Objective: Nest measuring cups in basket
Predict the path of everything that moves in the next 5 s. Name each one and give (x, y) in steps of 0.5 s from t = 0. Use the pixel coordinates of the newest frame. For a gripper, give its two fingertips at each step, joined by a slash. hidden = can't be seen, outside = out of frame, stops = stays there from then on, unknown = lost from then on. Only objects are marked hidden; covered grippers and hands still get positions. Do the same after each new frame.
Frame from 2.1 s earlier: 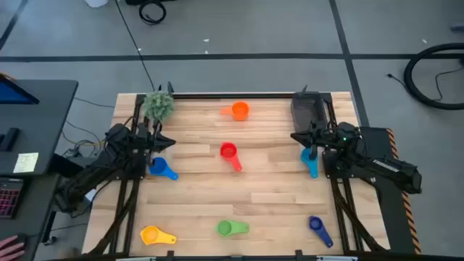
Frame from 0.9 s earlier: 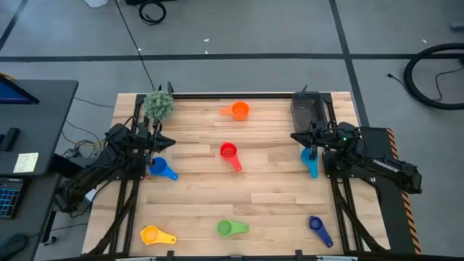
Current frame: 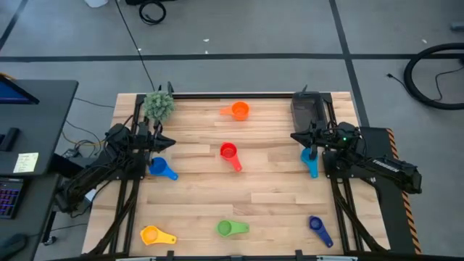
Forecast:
orange measuring cup: (236, 111) (236, 111) (236, 111) (236, 111) (236, 111) (236, 111) (236, 111) (236, 111) (233, 112) (226, 114) (219, 117)
robot's left gripper: (177, 141)/(177, 142) (175, 142)/(175, 143) (164, 129)/(163, 129) (182, 91)/(182, 91) (224, 94)/(224, 95) (233, 101)/(233, 106) (237, 109)/(237, 114) (239, 113)/(239, 118) (239, 111)/(239, 116) (237, 112)/(237, 117) (227, 116)/(227, 117)

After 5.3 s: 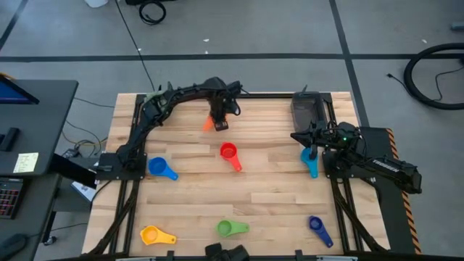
robot's left gripper: (218, 125)/(218, 126) (217, 129)/(218, 132) (213, 128)/(214, 133) (215, 114)/(217, 119) (207, 94)/(210, 100) (186, 104)/(189, 109) (159, 111)/(163, 116) (143, 117)/(147, 122) (145, 157)/(150, 160) (151, 169)/(156, 173) (154, 169)/(157, 174)
robot's right gripper: (290, 135)/(290, 134) (290, 135)/(290, 134) (290, 135)/(290, 134) (290, 135)/(290, 134) (290, 134)/(290, 134) (292, 130)/(292, 129) (297, 125)/(297, 124) (307, 104)/(307, 103) (276, 87)/(277, 86) (262, 86)/(262, 85) (261, 89)/(261, 88)

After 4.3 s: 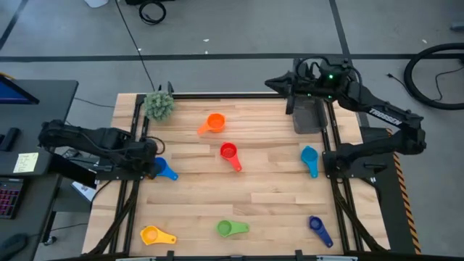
blue measuring cup: (162, 168) (162, 168) hidden hidden hidden hidden hidden hidden hidden (220, 120) (219, 121)
robot's left gripper: (151, 169)/(156, 172) (154, 166)/(157, 172) (158, 171)/(161, 177) (157, 172)/(160, 178) (162, 171)/(163, 176) (164, 170)/(164, 171) (180, 147)/(180, 148) (209, 121)/(208, 123) (218, 126)/(217, 127) stops

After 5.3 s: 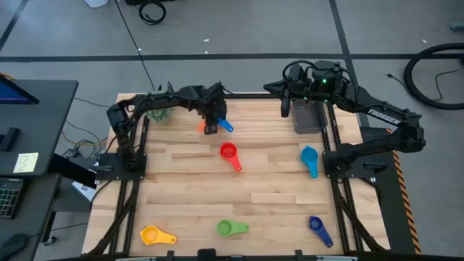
orange measuring cup: (212, 123) (212, 123) (212, 123) (212, 123) (212, 123) (216, 125) (220, 125) stops
robot's left gripper: (217, 118)/(217, 122) (194, 115)/(196, 118) (195, 115)/(197, 118) (196, 119)/(198, 122) (199, 123)/(201, 126) (210, 129)/(212, 132) (216, 127)/(218, 130) (208, 128)/(210, 131) stops
robot's right gripper: (263, 88)/(263, 87) (252, 97)/(252, 97) (244, 109)/(244, 109) (238, 117)/(239, 117) (233, 125)/(234, 124) (229, 131)/(230, 130) (227, 133)/(227, 132) (229, 143)/(230, 143) (233, 148)/(234, 147) (240, 133)/(240, 132) (270, 117)/(271, 117)

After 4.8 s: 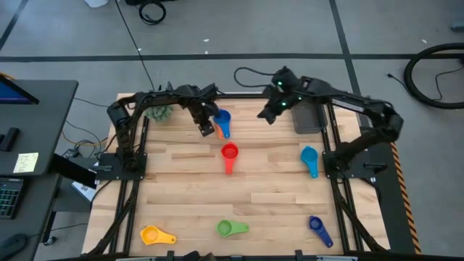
robot's left gripper: (207, 128)/(209, 131) (205, 122)/(206, 125) (201, 120)/(202, 124) stops
robot's right gripper: (257, 118)/(258, 118) (263, 127)/(263, 127) (257, 138)/(259, 136) (238, 142)/(240, 139) (236, 143)/(238, 140) (235, 142)/(238, 139) (234, 146)/(237, 143) stops

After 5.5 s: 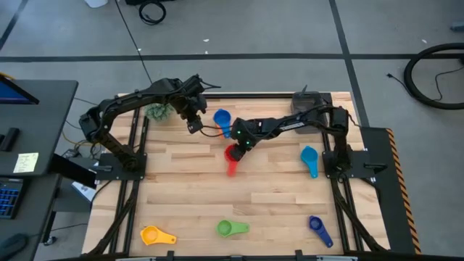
red measuring cup: (233, 159) (233, 157) (226, 136) (227, 119) stops
robot's left gripper: (198, 122)/(200, 125) (198, 122)/(200, 125) (194, 124)/(196, 127) (188, 116)/(190, 119) (192, 111)/(194, 114) stops
robot's right gripper: (233, 155)/(235, 153) (232, 152)/(232, 151) (227, 126)/(227, 126) (227, 111)/(227, 111) (226, 113)/(226, 113) (225, 112)/(225, 112) (226, 114)/(227, 114) (226, 116)/(227, 114) (226, 110)/(227, 108) (230, 113)/(230, 112) (229, 115)/(230, 113)

